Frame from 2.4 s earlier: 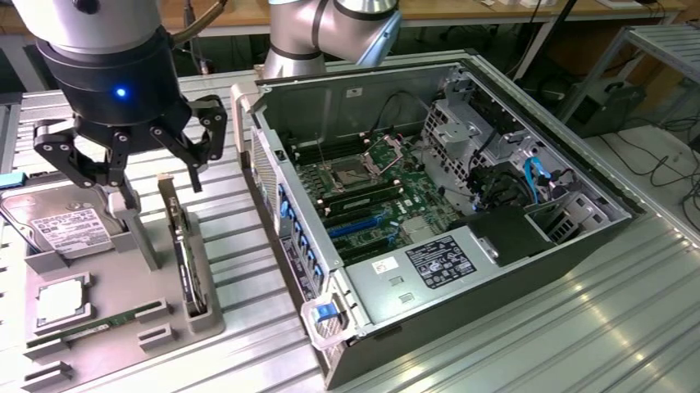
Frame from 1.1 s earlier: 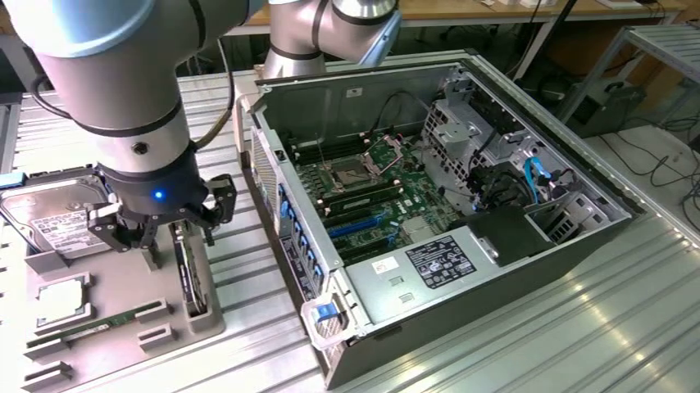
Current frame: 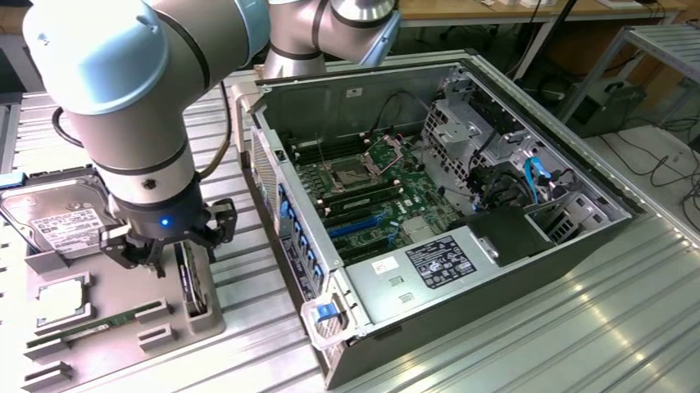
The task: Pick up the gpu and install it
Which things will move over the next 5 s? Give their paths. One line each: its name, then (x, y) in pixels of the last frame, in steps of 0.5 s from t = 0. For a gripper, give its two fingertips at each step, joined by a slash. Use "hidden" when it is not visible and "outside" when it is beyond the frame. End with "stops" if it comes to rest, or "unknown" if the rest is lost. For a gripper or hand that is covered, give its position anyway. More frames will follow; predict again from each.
gripper: (210, 259)/(165, 271) (209, 259)/(166, 272) (206, 261)/(169, 271) (204, 262)/(173, 271) (201, 264)/(177, 271) stops

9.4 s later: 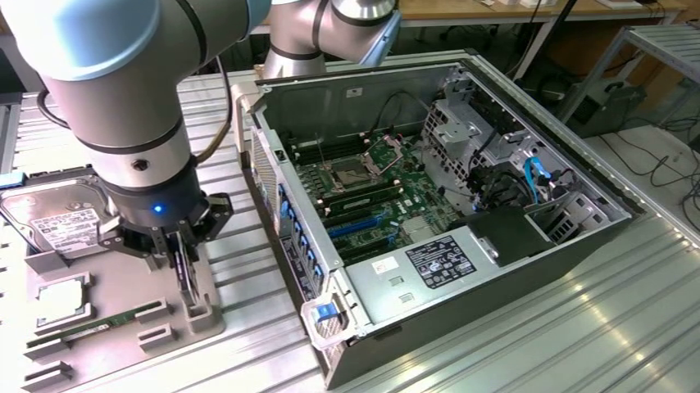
slim graphics card: (184, 254) (182, 252) (181, 251) (181, 249) (181, 248) (180, 247) (179, 245) (178, 242) (178, 240) stops
gripper: (193, 257)/(177, 261) (192, 255)/(177, 260) (191, 252)/(176, 257) (190, 250)/(175, 255) (190, 249)/(174, 254) (190, 248)/(174, 252) (189, 246)/(173, 250) (188, 243)/(172, 247) (187, 240)/(170, 245) stops

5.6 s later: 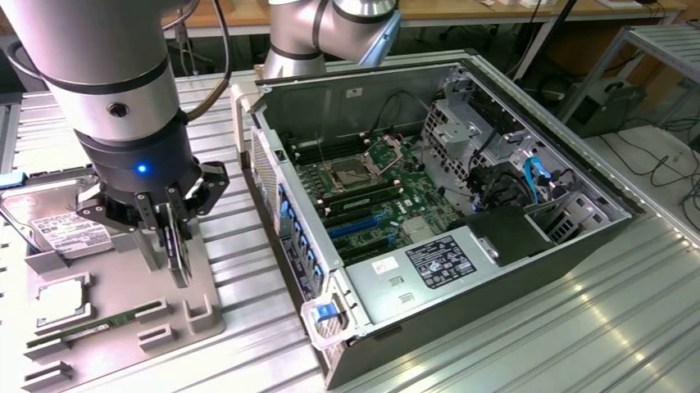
slim graphics card: (175, 235) (174, 232) (174, 230) (173, 228) (173, 227) (172, 225) (171, 224) stops
gripper: (185, 235)/(168, 240) (184, 233)/(168, 238) (184, 231)/(166, 235) (183, 229)/(166, 233) (182, 227)/(165, 231) (182, 226)/(164, 230) (182, 225)/(164, 230) stops

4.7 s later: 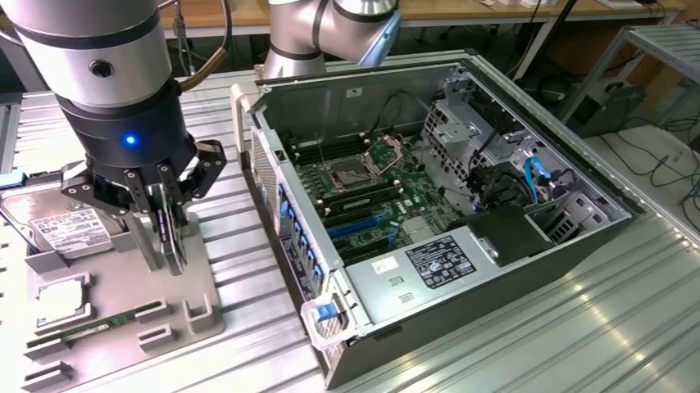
slim graphics card: (170, 219) (169, 218) (168, 217) (167, 215) (167, 213) (166, 212) (166, 210) (165, 209) (165, 207) stops
gripper: (180, 221)/(162, 225) (180, 220)/(162, 224) (179, 218)/(161, 222) (178, 215)/(160, 220) (178, 214)/(159, 218) (177, 213)/(159, 217) (177, 212)/(159, 216) (177, 211)/(158, 215) (176, 209)/(158, 213) stops

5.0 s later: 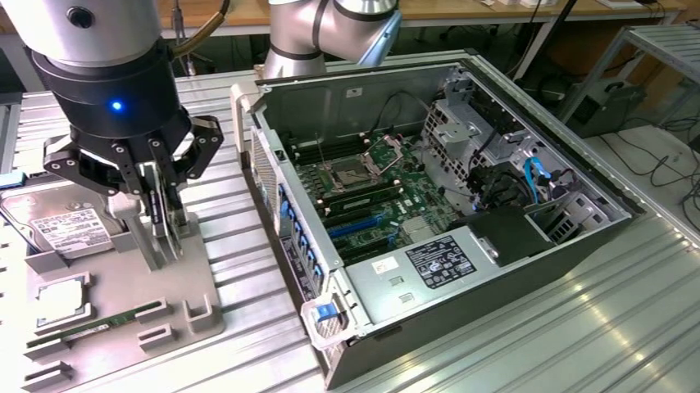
slim graphics card: (163, 203) (161, 200) (160, 197) (159, 195) (157, 192) (156, 189) (155, 188) (154, 186) (153, 183) stops
gripper: (175, 204)/(156, 209) (173, 201)/(154, 205) (172, 198)/(153, 202) (171, 194)/(151, 198) (170, 192)/(150, 196) (169, 188)/(149, 193) (168, 187)/(148, 191) (167, 184)/(147, 188) (166, 181)/(146, 185) (165, 177)/(144, 182) (164, 175)/(143, 180)

